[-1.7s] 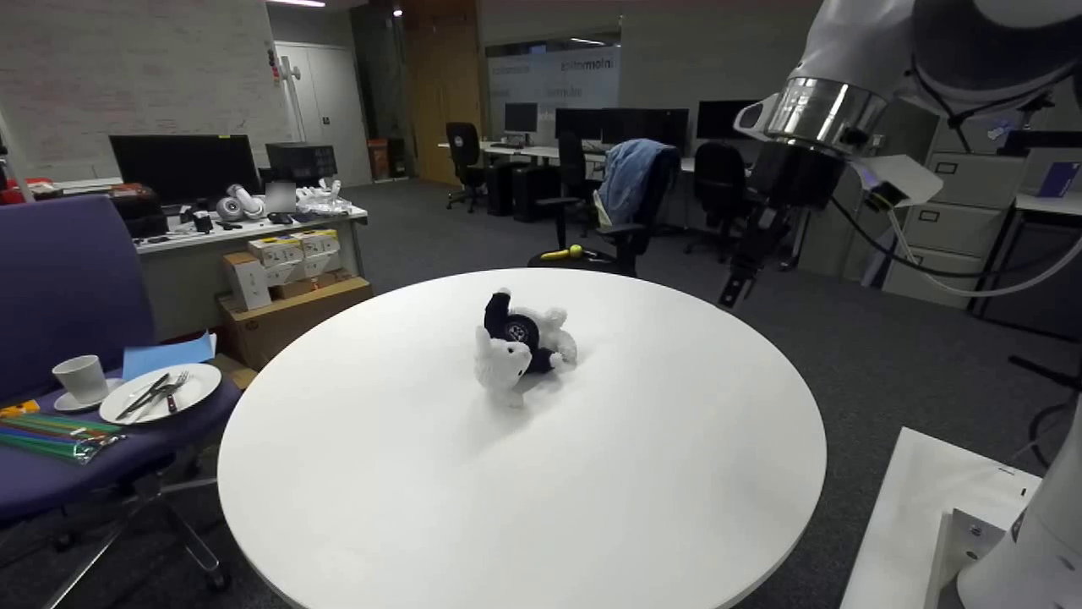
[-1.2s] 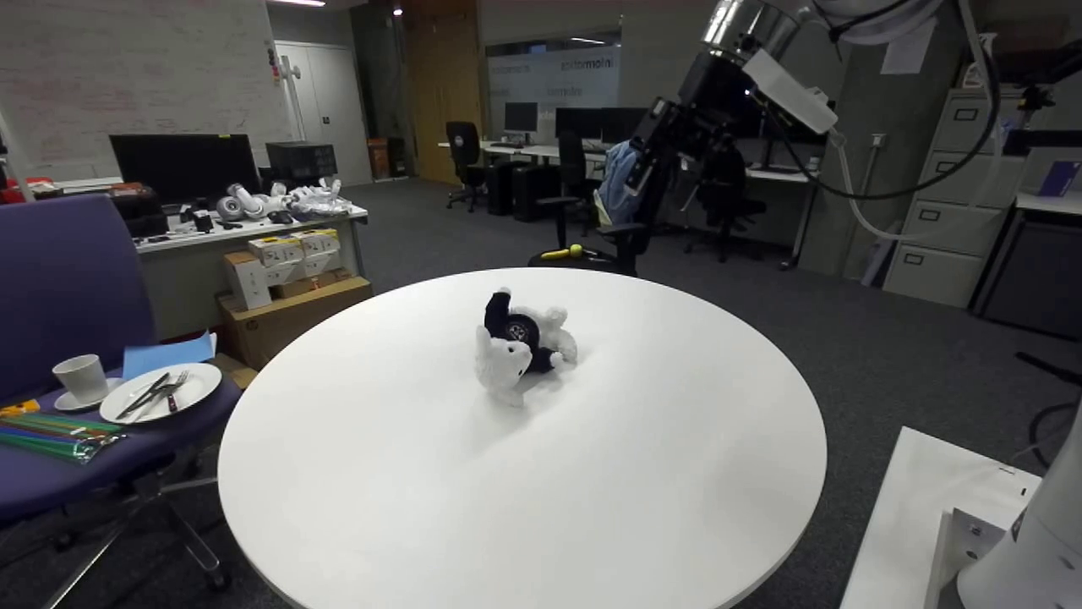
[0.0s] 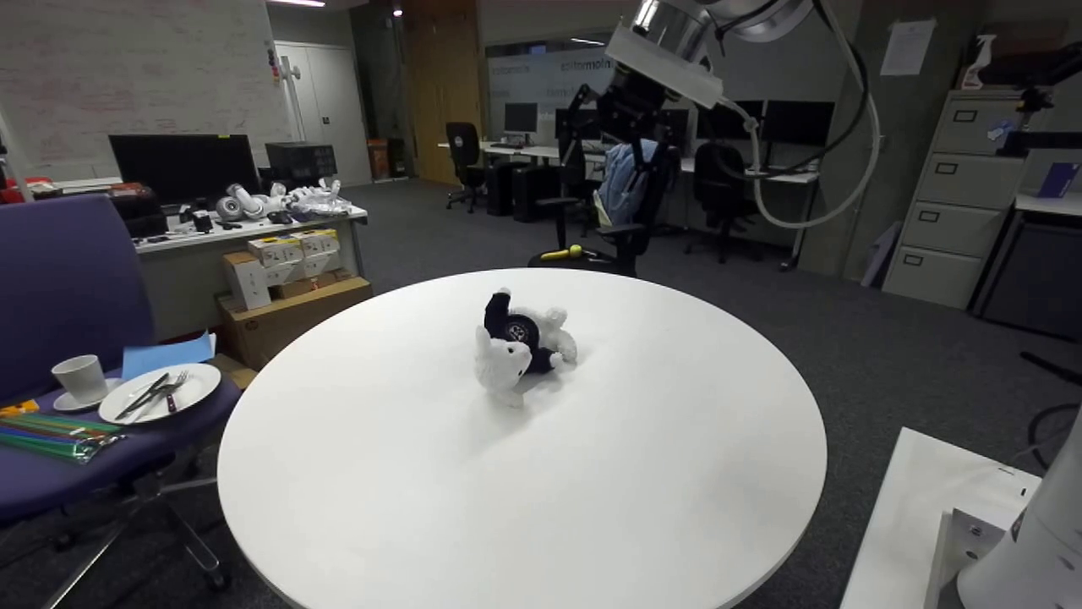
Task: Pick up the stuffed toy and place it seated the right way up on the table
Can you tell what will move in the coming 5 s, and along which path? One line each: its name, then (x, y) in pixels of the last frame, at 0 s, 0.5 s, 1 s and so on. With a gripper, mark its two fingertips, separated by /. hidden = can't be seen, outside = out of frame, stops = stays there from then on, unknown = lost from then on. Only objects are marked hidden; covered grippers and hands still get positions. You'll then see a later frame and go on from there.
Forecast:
gripper: (619, 192)/(566, 165) (569, 185)/(527, 157) (559, 220)/(528, 195) (560, 254)/(532, 232) (562, 262)/(531, 242) (555, 282)/(521, 263) (549, 326)/(513, 310) (541, 334)/(505, 318) (534, 352)/(499, 336) stops

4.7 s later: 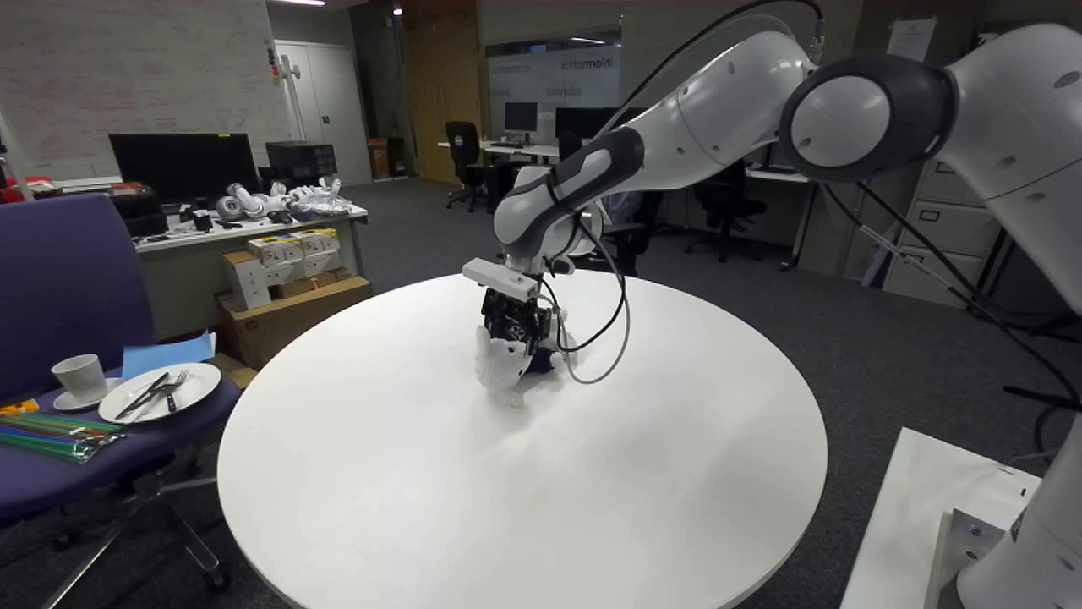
white teddy bear in dark shirt: (521, 345) (521, 348) (521, 350) (520, 350) (519, 350) (523, 345) (528, 338) (534, 330) (573, 332) (611, 337) (633, 353)
gripper: (528, 356)/(493, 339) (530, 363)/(495, 346) (525, 366)/(499, 354) (514, 361)/(504, 357) (511, 359)/(506, 357) (503, 333)/(499, 331) (506, 307)/(501, 303) (538, 278)/(533, 274) (589, 266)/(583, 262) (624, 279)/(618, 274) (648, 299)/(642, 295)

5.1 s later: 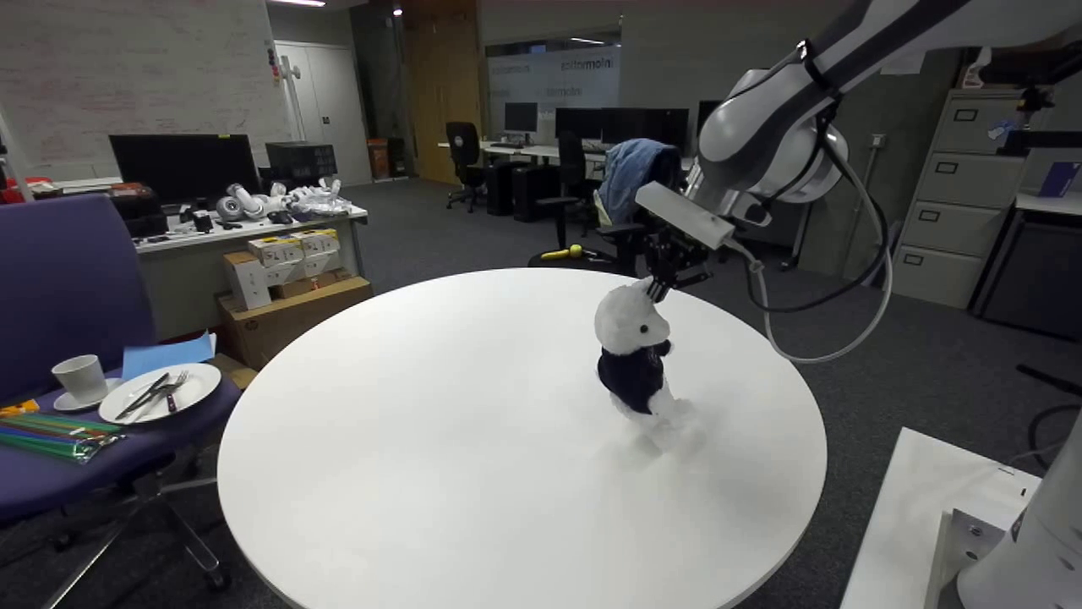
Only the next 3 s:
white teddy bear in dark shirt: (637, 359) (643, 365) (632, 382) stops
gripper: (654, 303)/(648, 299) (654, 313)/(649, 309) (631, 342)/(626, 338) (623, 341)/(613, 333) (625, 323)/(596, 302) (654, 293)/(607, 268) (715, 283)/(654, 267)

